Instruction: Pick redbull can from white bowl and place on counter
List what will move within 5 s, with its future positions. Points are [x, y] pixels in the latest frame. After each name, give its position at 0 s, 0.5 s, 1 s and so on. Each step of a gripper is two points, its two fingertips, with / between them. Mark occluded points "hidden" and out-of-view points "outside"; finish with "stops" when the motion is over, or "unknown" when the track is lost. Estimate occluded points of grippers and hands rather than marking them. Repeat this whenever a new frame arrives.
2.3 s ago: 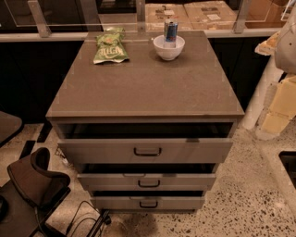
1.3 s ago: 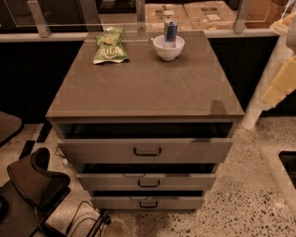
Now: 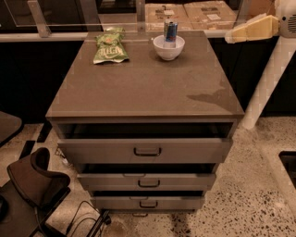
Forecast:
robot gripper with yellow fingers: [228, 39]/[228, 34] [222, 34]/[224, 30] [210, 23]/[213, 19] [196, 24]/[199, 20] [184, 26]/[188, 22] [177, 27]/[181, 23] [175, 27]/[179, 24] [167, 33]/[172, 28] [160, 37]/[165, 31] [155, 38]/[161, 32] [152, 37]/[158, 32]

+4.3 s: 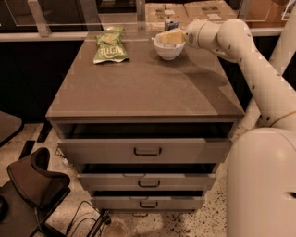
blue and silver Red Bull can: [170, 36] [170, 36] [170, 36] [170, 36] [168, 36] [167, 36] [168, 34] [171, 30] [176, 23] [178, 21] [167, 32]
robot gripper with yellow fingers: [156, 38]/[162, 32] [153, 38]/[159, 32] [154, 35]/[161, 29] [157, 33]/[165, 27] [160, 32]/[165, 27] [158, 32]/[164, 27] [159, 29]/[164, 24] [161, 23]/[166, 19] [164, 16]/[170, 11] [165, 13]/[171, 8] [154, 26]/[161, 19]

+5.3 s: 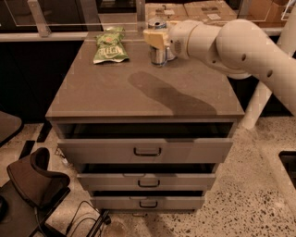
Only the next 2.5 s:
blue and silver Red Bull can: [158, 42] [144, 56] [136, 63] [131, 67] [130, 68] [129, 69]
robot gripper with yellow fingers: [145, 36]/[152, 28] [131, 50]/[139, 41] [123, 57]/[131, 49] [119, 62]/[127, 53] [118, 63]/[126, 54] [117, 64]/[124, 55]

